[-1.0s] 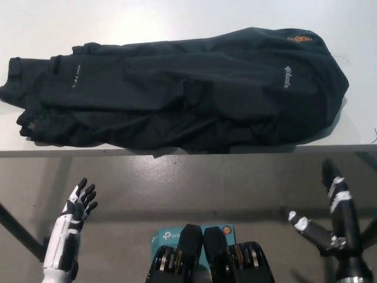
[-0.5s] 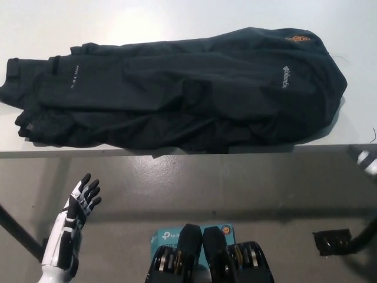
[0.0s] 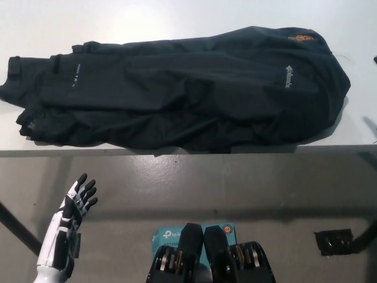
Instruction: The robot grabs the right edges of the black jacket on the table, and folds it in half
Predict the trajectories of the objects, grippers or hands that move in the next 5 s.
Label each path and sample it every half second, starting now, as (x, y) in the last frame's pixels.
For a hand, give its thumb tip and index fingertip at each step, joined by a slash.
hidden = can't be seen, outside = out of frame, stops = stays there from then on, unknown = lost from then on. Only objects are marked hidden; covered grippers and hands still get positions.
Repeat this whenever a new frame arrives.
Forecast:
black jacket: (187, 92) (187, 92) (187, 92) (187, 92) (184, 92) (177, 93) (175, 93) (191, 91) (227, 89) (239, 84) (199, 81)
left robot hand: (68, 196)/(85, 175) (66, 199)/(83, 177) (64, 199)/(81, 177) (63, 198)/(80, 176) (63, 194)/(80, 172) (62, 191)/(79, 168) (61, 189)/(78, 166) (62, 183)/(79, 160) (61, 179)/(78, 156) (61, 176)/(78, 154) (62, 175)/(79, 153)
right robot hand: (375, 58)/(376, 47) (348, 71)/(366, 69) (337, 89)/(348, 89) (337, 91)/(343, 85) (328, 83)/(337, 81) (307, 81)/(325, 80) (291, 80)/(309, 78) (319, 71)/(336, 68) outside outside outside

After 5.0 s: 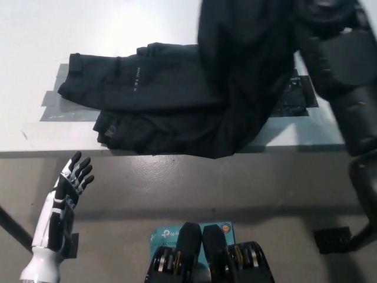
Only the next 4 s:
black jacket: (199, 81) (173, 87) (170, 90) (168, 89) (174, 90) stops
left robot hand: (62, 175)/(79, 153) (67, 175)/(84, 152) (74, 171)/(92, 149) (78, 176)/(96, 154) (78, 180)/(97, 159) (80, 185)/(97, 163) (81, 190)/(98, 169) (73, 197)/(90, 176) (71, 197)/(88, 176)
right robot hand: outside (106, 42)/(94, 5) (94, 100)/(87, 53) (93, 88)/(76, 22) outside (109, 12)/(127, 0) (263, 141)/(261, 58) (276, 198)/(301, 127) (282, 225)/(314, 165)

